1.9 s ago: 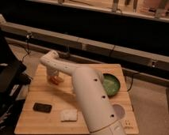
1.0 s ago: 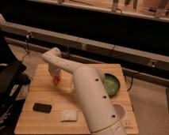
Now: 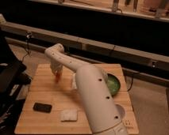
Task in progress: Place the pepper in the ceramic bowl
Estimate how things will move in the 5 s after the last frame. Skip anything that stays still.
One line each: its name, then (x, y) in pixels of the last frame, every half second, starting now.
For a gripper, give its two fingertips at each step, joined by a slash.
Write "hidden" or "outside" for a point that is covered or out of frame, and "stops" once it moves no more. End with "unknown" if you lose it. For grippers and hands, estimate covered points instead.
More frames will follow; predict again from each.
red chili pepper: (58, 77) (60, 75) (63, 73) (67, 71) (73, 70) (79, 69) (84, 69) (89, 70) (95, 71) (98, 72) (101, 74)
robot's right gripper: (59, 76)/(58, 76) (62, 74)/(61, 74) (66, 73)/(65, 73) (69, 72)/(68, 71) (74, 70)/(74, 70) (80, 69)/(79, 69) (85, 69)/(84, 68) (90, 70)/(89, 70) (95, 72)/(94, 71) (99, 73)/(98, 73) (101, 75)/(101, 74)

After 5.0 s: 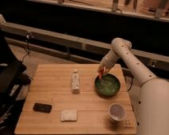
red chili pepper: (101, 74) (103, 75) (103, 75) (104, 75) (105, 75) (106, 75) (106, 75) (107, 75) stops
robot's right gripper: (101, 75)/(101, 74) (103, 75)/(102, 75) (104, 75)/(103, 75) (105, 76)/(104, 75) (105, 76)/(104, 75) (106, 76)/(105, 76) (107, 76)/(106, 76) (107, 76)/(106, 76) (109, 78)/(104, 75) stops

